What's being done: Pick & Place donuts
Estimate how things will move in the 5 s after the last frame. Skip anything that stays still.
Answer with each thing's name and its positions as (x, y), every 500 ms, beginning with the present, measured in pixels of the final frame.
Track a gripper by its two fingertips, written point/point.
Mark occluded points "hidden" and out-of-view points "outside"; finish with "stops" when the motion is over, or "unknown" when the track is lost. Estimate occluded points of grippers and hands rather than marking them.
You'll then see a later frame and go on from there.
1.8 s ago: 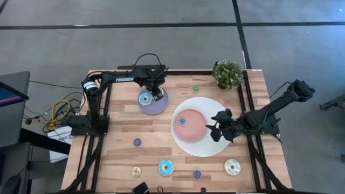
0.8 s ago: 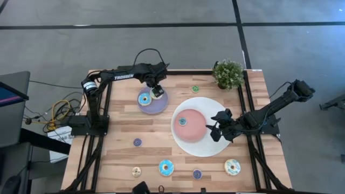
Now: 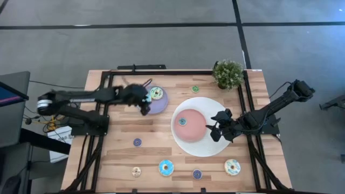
robot's left gripper: (149, 98)/(152, 102) (145, 112)/(146, 114) (144, 114)/(145, 117) (144, 118)/(145, 121) stops
robot's right gripper: (206, 125)/(211, 119) (206, 125)/(211, 119) (198, 110)/(204, 104) (190, 96)/(197, 91) (191, 91)/(198, 88) (191, 92)/(198, 89) (194, 94)/(201, 90) (193, 95)/(200, 92) (192, 91)/(199, 90) stops

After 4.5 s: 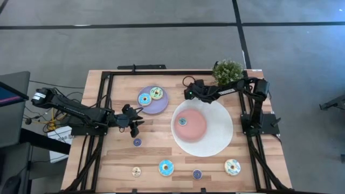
robot's left gripper: (144, 119)/(145, 122) (144, 119)/(145, 122) (144, 119)/(145, 122) (144, 119)/(145, 122) (145, 119)/(146, 123) (145, 119)/(146, 123) (145, 119)/(146, 122) (145, 119)/(146, 122) (147, 120)/(148, 123) (146, 122)/(147, 126) (142, 132)/(143, 136)
robot's right gripper: (192, 90)/(199, 89) (192, 90)/(198, 89) (190, 96)/(195, 94) (190, 116)/(194, 112) (188, 117)/(192, 114) (188, 118)/(193, 114) (188, 119)/(194, 114) (191, 117)/(197, 110) (205, 124)/(209, 116) (214, 131)/(218, 125) (211, 136)/(212, 129)

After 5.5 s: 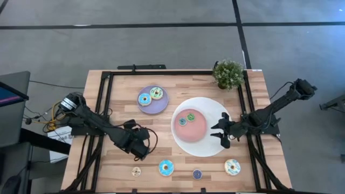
robot's left gripper: (140, 134)/(141, 138) (136, 132)/(141, 140) (132, 133)/(138, 142) (134, 135)/(140, 144) (133, 135)/(139, 143) (134, 137)/(141, 144) (135, 138)/(142, 146) stops

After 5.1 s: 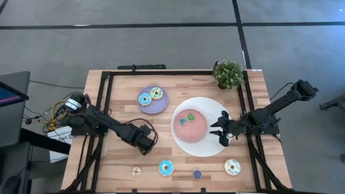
robot's left gripper: (139, 137)/(143, 143) (175, 127)/(178, 134) (187, 128)/(188, 135) (185, 128)/(187, 136) (185, 124)/(188, 134) (168, 114)/(171, 125) (158, 136)/(161, 147) (163, 151)/(165, 162) (164, 154)/(166, 165) (164, 155)/(166, 166) (165, 157)/(167, 168)

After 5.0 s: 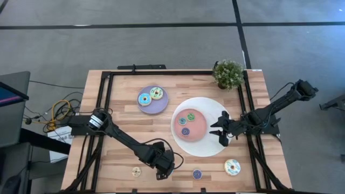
large blue donut: hidden hidden hidden hidden (160, 112) (158, 101) (156, 101) (157, 102) stops
robot's left gripper: (165, 157)/(167, 168) (165, 159)/(166, 167) (164, 157)/(165, 163) (164, 133)/(164, 139) (158, 107)/(159, 113) (155, 97)/(158, 101) (152, 96)/(155, 100) (153, 99)/(156, 103) (154, 99)/(157, 103) (154, 99)/(158, 103) (152, 97)/(156, 102)

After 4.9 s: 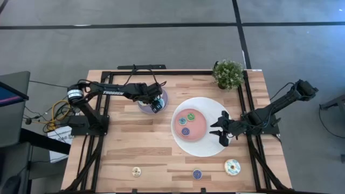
robot's left gripper: (153, 98)/(157, 103) (151, 96)/(155, 101) (158, 109)/(159, 112) (158, 122)/(158, 122) (157, 125)/(157, 125) (154, 123)/(154, 123) stops
robot's right gripper: (210, 132)/(210, 127) (210, 132)/(210, 127) (210, 132)/(210, 127) (209, 132)/(210, 127) (206, 128)/(207, 123) (213, 141)/(217, 133) (230, 158)/(234, 147) (236, 163)/(241, 154) (233, 166)/(237, 156) stops

